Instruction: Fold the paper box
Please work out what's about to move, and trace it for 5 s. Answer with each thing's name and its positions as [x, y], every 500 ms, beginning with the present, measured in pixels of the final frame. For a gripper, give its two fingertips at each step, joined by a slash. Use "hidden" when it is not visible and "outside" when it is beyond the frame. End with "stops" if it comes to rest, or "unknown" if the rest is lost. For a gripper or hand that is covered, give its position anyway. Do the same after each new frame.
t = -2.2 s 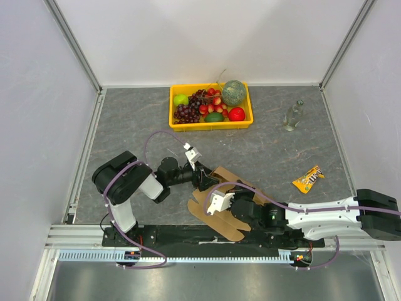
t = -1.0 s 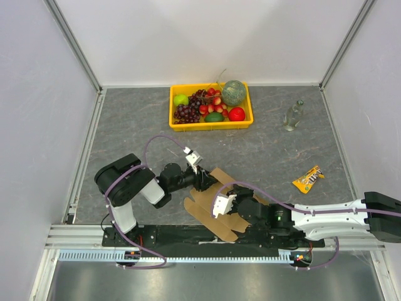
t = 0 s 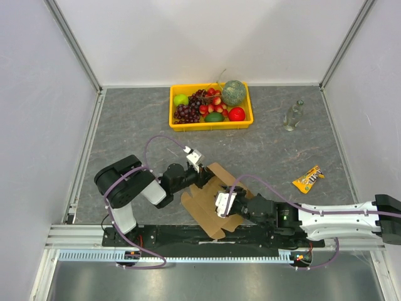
brown cardboard box: [220, 200] [223, 193] [225, 189] [226, 188] stops
robot's left gripper: [215, 172]/[215, 172] [215, 160]/[215, 160] [216, 161]/[216, 161] [217, 160]/[218, 160] [215, 160]/[218, 162] [213, 160]/[218, 164] [205, 165]/[214, 171] [205, 164]/[214, 171] [203, 167]/[207, 170] [202, 133]/[203, 134] [240, 123]/[242, 125]
robot's right gripper: [214, 195]/[218, 185] [218, 162]/[220, 161] [225, 146]/[225, 146] [217, 156]/[217, 156] [216, 157]/[216, 157] [217, 158]/[217, 158] [218, 155]/[220, 154] [226, 147]/[227, 146] [228, 149]/[229, 149] [254, 159]/[258, 159] [260, 178]/[272, 179]

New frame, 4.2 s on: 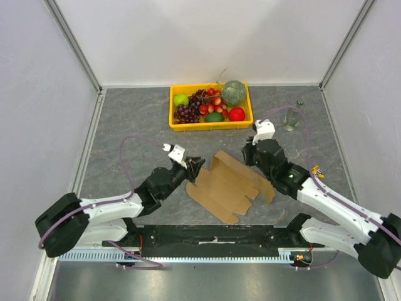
robot's left gripper: [201, 157]/[204, 159] [219, 126]/[222, 128] [246, 138]/[248, 140] [245, 151]/[246, 152] [241, 159]/[241, 160] [226, 158]/[226, 159] [211, 156]/[212, 156] [213, 144]/[214, 146] [215, 160]/[216, 160] [215, 163]/[215, 163] [214, 163]/[214, 163]
robot's right gripper: [243, 148]/[246, 148] [257, 171]/[266, 171] [265, 183]/[278, 184] [268, 189]/[274, 190] [266, 186]/[266, 186] [261, 169]/[261, 169] [255, 157]/[257, 157] [256, 156]/[261, 155] [252, 147]/[252, 147] [247, 156]/[247, 156] [246, 162]/[246, 162]

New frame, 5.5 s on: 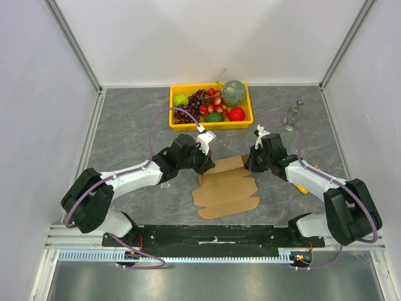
robot's right gripper: [244, 167]/[244, 167] [238, 164]/[238, 164] [251, 167]/[251, 167] [254, 169]/[254, 169] [251, 168]/[251, 168] [243, 166]/[243, 166] [240, 171]/[240, 171] [254, 145]/[258, 145] [258, 152]/[267, 150] [258, 156]/[263, 154] [257, 157]/[257, 157]

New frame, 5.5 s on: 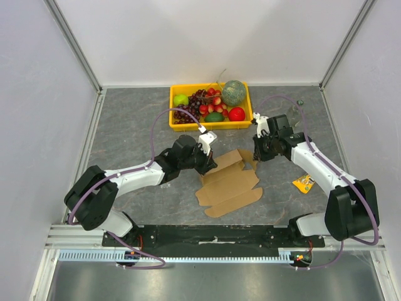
robot's left gripper: [217, 165]/[217, 165] [217, 165]/[217, 165] [217, 166]/[217, 166] [217, 166]/[217, 166] [217, 166]/[217, 166] [216, 166]/[216, 166] [216, 166]/[216, 166] [215, 165]/[215, 165] [214, 162]/[215, 163] [214, 162]/[215, 163] [214, 152]/[216, 154]
robot's right gripper: [254, 159]/[254, 159] [251, 161]/[251, 161] [255, 155]/[258, 154] [252, 171]/[252, 171] [253, 177]/[253, 177] [255, 163]/[261, 163] [253, 160]/[261, 158] [255, 159]/[255, 159] [253, 150]/[253, 150] [250, 152]/[250, 152] [252, 154]/[252, 154]

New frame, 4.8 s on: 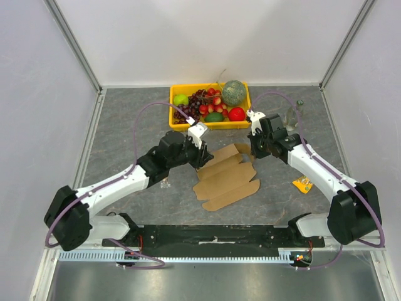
robot's left gripper: [211, 154]/[213, 156] [236, 173]/[236, 173] [244, 171]/[244, 171] [249, 169]/[249, 169] [245, 173]/[245, 173] [242, 177]/[242, 177] [241, 176]/[241, 176] [244, 171]/[244, 171] [225, 154]/[225, 154] [212, 164]/[212, 164] [213, 164]/[213, 164]
robot's right gripper: [252, 152]/[252, 152] [252, 153]/[252, 153] [250, 154]/[250, 154] [251, 153]/[251, 153] [250, 155]/[250, 155] [247, 155]/[247, 155] [246, 161]/[246, 161] [246, 161]/[246, 161] [247, 161]/[247, 161] [246, 161]/[246, 161] [243, 164]/[243, 164]

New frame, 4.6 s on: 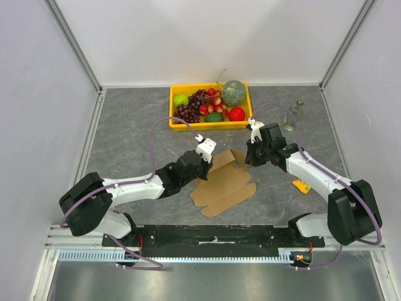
robot's left gripper: [212, 164]/[212, 164] [213, 163]/[213, 163] [213, 164]/[213, 164] [214, 164]/[214, 164] [214, 164]/[214, 164] [214, 164]/[214, 164] [217, 162]/[217, 162] [209, 133]/[209, 133] [219, 141]/[219, 141] [223, 151]/[223, 151] [224, 154]/[224, 154]
robot's right gripper: [246, 161]/[246, 161] [242, 165]/[242, 165] [233, 170]/[241, 168] [246, 154]/[256, 153] [241, 166]/[248, 165] [235, 163]/[241, 160] [233, 163]/[238, 161] [231, 162]/[236, 159] [230, 161]/[235, 158] [227, 161]/[231, 158] [224, 158]/[228, 155]

